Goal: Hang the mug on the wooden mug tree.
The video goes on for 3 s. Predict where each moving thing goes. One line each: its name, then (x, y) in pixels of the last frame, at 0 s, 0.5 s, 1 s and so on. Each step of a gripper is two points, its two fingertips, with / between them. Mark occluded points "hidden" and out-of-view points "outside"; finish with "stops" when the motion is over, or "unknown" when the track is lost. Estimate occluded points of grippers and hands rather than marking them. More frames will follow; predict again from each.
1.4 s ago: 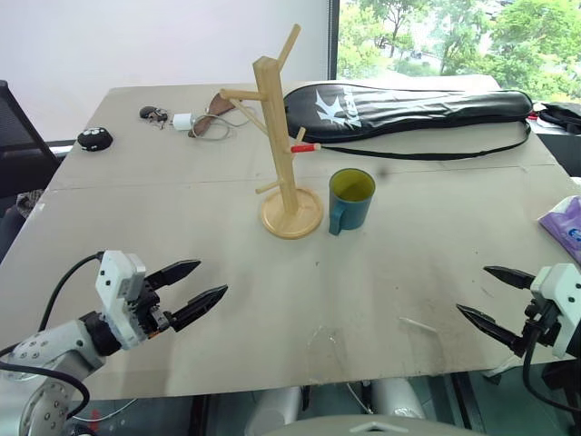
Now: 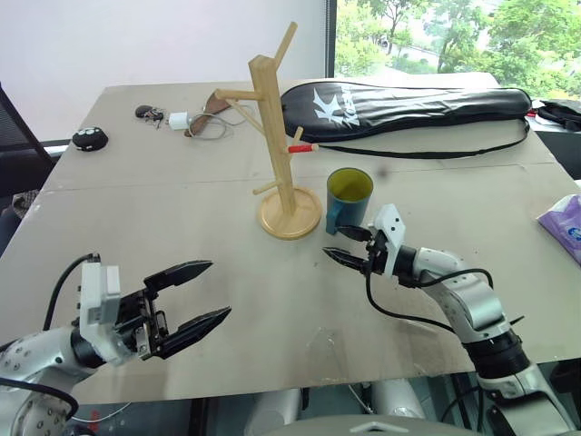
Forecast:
blue mug with yellow interior: (349, 200) (349, 200) (347, 199) (369, 173) (349, 137) (323, 127) (326, 152)
left gripper: (212, 263)/(231, 308) (215, 261)/(237, 306) (215, 262)/(237, 306) (211, 248)/(236, 292) (215, 231)/(244, 273) (220, 229)/(251, 270) (218, 235)/(250, 271)
right gripper: (336, 228)/(322, 248) (332, 224)/(318, 240) (329, 225)/(320, 233) (349, 205)/(341, 211) (332, 175)/(323, 183) (311, 166)/(303, 173) (324, 157)/(308, 183)

